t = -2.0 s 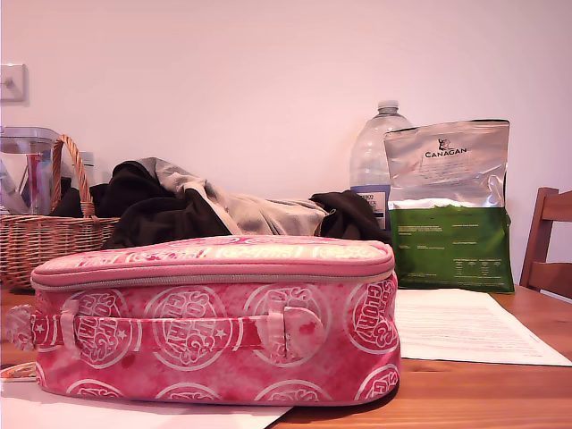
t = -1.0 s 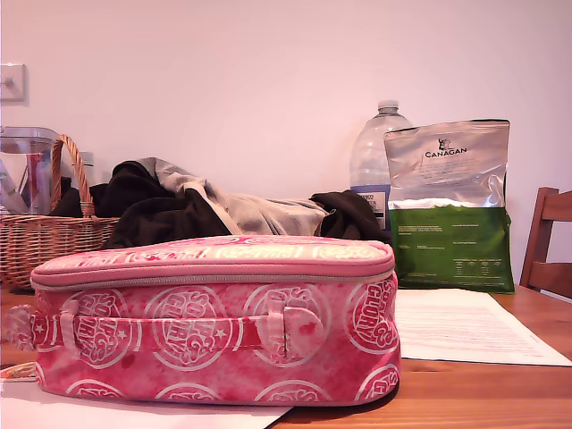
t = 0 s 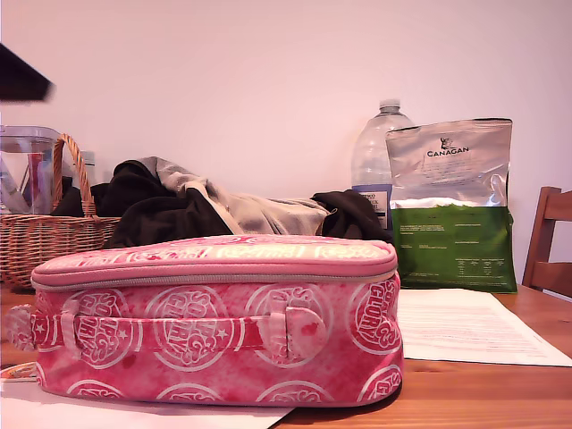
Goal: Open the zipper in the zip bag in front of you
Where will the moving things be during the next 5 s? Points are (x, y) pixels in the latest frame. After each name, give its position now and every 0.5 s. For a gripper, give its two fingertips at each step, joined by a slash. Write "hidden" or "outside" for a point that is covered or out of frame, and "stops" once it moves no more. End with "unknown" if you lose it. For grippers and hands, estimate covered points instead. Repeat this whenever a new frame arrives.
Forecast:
robot's left gripper: (45, 92)/(46, 92) (132, 155)/(132, 155) (156, 172)/(156, 172) (161, 158)/(161, 158) (183, 192)/(183, 192) (195, 190)/(195, 190) (196, 186)/(197, 186) (195, 191)/(195, 191) (194, 192)/(195, 192) (193, 195)/(193, 195) (190, 201)/(191, 201)
robot's right gripper: outside (519, 170)/(519, 170) (443, 143)/(443, 143) (421, 169)/(421, 169) (411, 234)/(412, 234) (409, 242)/(411, 249) (385, 250)/(388, 264) (383, 253)/(387, 267) (387, 259)/(391, 273) (386, 260)/(390, 270) (366, 271)/(366, 271)

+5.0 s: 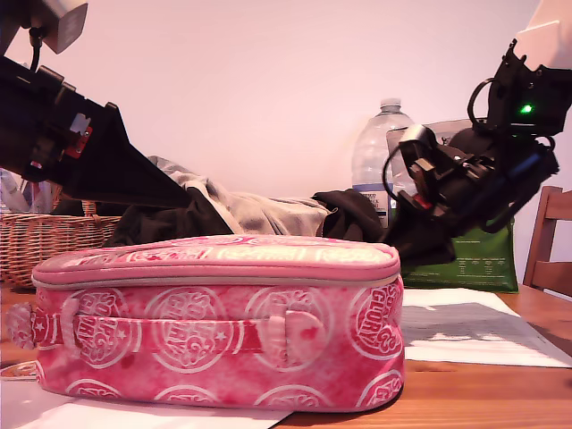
robot's left gripper: (190, 201)/(191, 201) (190, 201)/(190, 201) (190, 203)/(190, 203) (190, 203)/(190, 203) (189, 204)/(189, 204) (186, 210)/(186, 210) stops
robot's right gripper: (366, 271)/(366, 271) (398, 271)/(399, 272) (382, 288)/(382, 288) (384, 264)/(384, 265) (410, 297)/(412, 301) (424, 209)/(424, 209) (463, 168)/(463, 168) (419, 238)/(419, 238) (399, 253)/(403, 249) (395, 274)/(399, 272) (382, 263)/(386, 260)

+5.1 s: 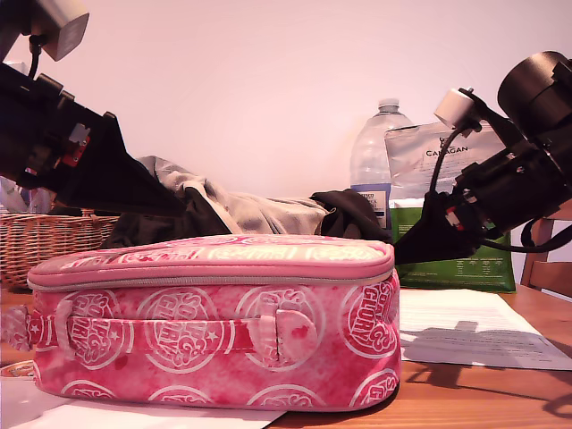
pink patterned zip bag: (214, 324) (214, 323) (213, 324) (212, 324) (213, 324) (216, 325) (225, 325) (234, 325) (243, 326) stops
printed paper sheet: (460, 331) (460, 331) (459, 331) (459, 331) (460, 332) (463, 332) (471, 334) (479, 336) (489, 340) (494, 352) (497, 356)
blank white paper sheet: (116, 409) (116, 409) (115, 409) (114, 409) (114, 409) (116, 408) (121, 406) (126, 403) (127, 399) (115, 391) (114, 386)
round orange sticker: (25, 370) (24, 371) (22, 371) (21, 371) (21, 371) (25, 370) (35, 366) (45, 363) (59, 357) (73, 348) (82, 344)
robot's left gripper: (185, 211)/(185, 211) (185, 211)/(185, 211) (185, 211)/(185, 211) (195, 197)/(195, 197) (279, 191)/(279, 191) (334, 237)/(334, 237) (322, 246)/(322, 246) (326, 253)/(326, 253) (321, 255)/(321, 255) (320, 254)/(320, 254) (326, 256)/(326, 256)
robot's right gripper: (382, 263)/(386, 261) (380, 268)/(384, 265) (378, 273)/(382, 270) (374, 272)/(374, 272) (375, 274)/(376, 274) (382, 277)/(383, 277) (392, 275)/(393, 275) (410, 278)/(410, 277) (419, 256)/(420, 256) (413, 279)/(413, 279) (426, 269)/(426, 268)

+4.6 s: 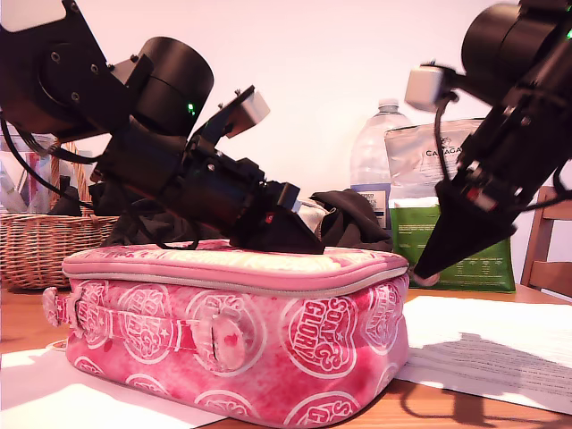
pink patterned zip bag: (245, 327) (248, 326) (251, 325) (254, 324) (253, 324) (265, 320) (278, 317) (315, 320) (345, 322) (357, 322) (359, 323)
printed paper sheet: (495, 355) (498, 357) (500, 359) (502, 361) (502, 362) (505, 357) (510, 354) (529, 373) (545, 393) (554, 404) (555, 403)
blank white paper sheet: (112, 389) (114, 385) (116, 382) (119, 379) (118, 379) (136, 377) (155, 375) (181, 365) (205, 356) (218, 353) (220, 354)
round orange sticker: (76, 346) (84, 344) (92, 341) (100, 339) (100, 339) (113, 337) (126, 335) hidden hidden hidden hidden
robot's left gripper: (320, 254)/(320, 254) (328, 255)/(328, 255) (332, 247)/(332, 247) (242, 95)/(242, 95) (157, 266)/(157, 266) (225, 301)/(225, 301) (267, 286)/(267, 286) (270, 288)/(270, 288) (265, 288)/(265, 288) (261, 290)/(261, 290) (246, 248)/(246, 248)
robot's right gripper: (414, 279)/(414, 278) (424, 271)/(424, 270) (411, 279)/(411, 279) (407, 276)/(407, 276) (405, 275)/(405, 275) (402, 280)/(402, 279) (390, 291)/(390, 291) (353, 288)/(353, 288) (325, 273)/(325, 273) (305, 260)/(307, 263) (300, 200)/(303, 214)

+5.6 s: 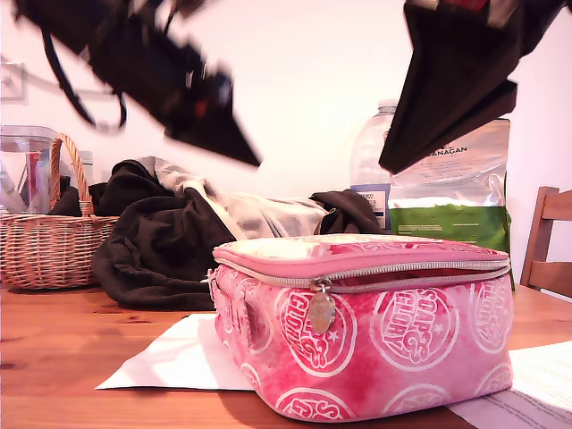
pink patterned zip bag: (362, 324) (363, 325) (364, 327) (362, 325) (339, 320) (309, 320) (301, 319) stops
printed paper sheet: (556, 401) (557, 402) (558, 402) (556, 382) (533, 346) (513, 332) stops
blank white paper sheet: (222, 355) (222, 355) (223, 356) (229, 363) (231, 375) (242, 392) (245, 397) stops
round orange sticker: hidden hidden hidden (214, 323) (176, 334) (116, 366) (102, 375) (100, 379) stops
robot's left gripper: (263, 164)/(263, 164) (256, 230)/(256, 230) (256, 256)/(256, 256) (245, 275)/(245, 275) (209, 300)/(210, 300) (197, 326)/(197, 326) (198, 323)/(198, 323) (279, 250)/(279, 250) (347, 158)/(347, 158) (374, 220)/(374, 220) (380, 243)/(380, 243)
robot's right gripper: (383, 169)/(383, 170) (390, 211)/(391, 212) (419, 275)/(420, 275) (442, 273)/(443, 273) (430, 260)/(431, 259) (395, 273)/(396, 273) (364, 262)/(364, 262) (409, 146)/(409, 146) (497, 95)/(498, 96) (504, 216)/(504, 216) (511, 277)/(512, 277)

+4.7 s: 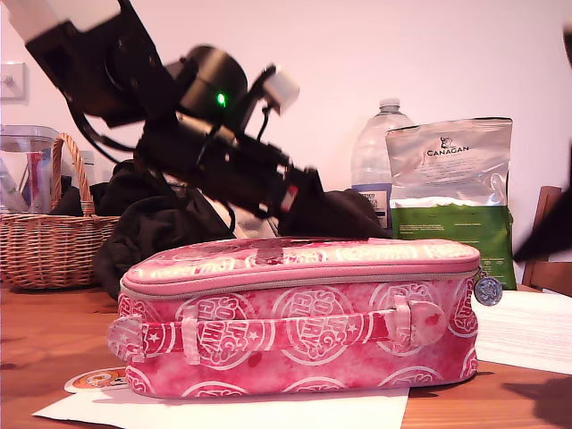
printed paper sheet: (509, 331) (509, 331) (509, 331) (509, 331) (510, 331) (515, 333) (518, 334) stops
robot's left gripper: (377, 232)/(377, 232) (380, 242)/(380, 242) (381, 248)/(381, 248) (381, 248)/(381, 248) (381, 248)/(381, 248) (375, 252)/(375, 252) (378, 255)/(378, 255) (414, 194)/(414, 194) (469, 266)/(469, 266) (505, 255)/(505, 255) (492, 267)/(492, 267)
robot's right gripper: (507, 247)/(508, 247) (508, 277)/(512, 274) (506, 309)/(511, 304) (487, 296)/(492, 294) (484, 292)/(485, 292) (500, 286)/(501, 286) (498, 285)/(498, 286) (501, 287)/(501, 287) (500, 286)/(501, 286) (495, 277)/(495, 277) (502, 281)/(503, 281)

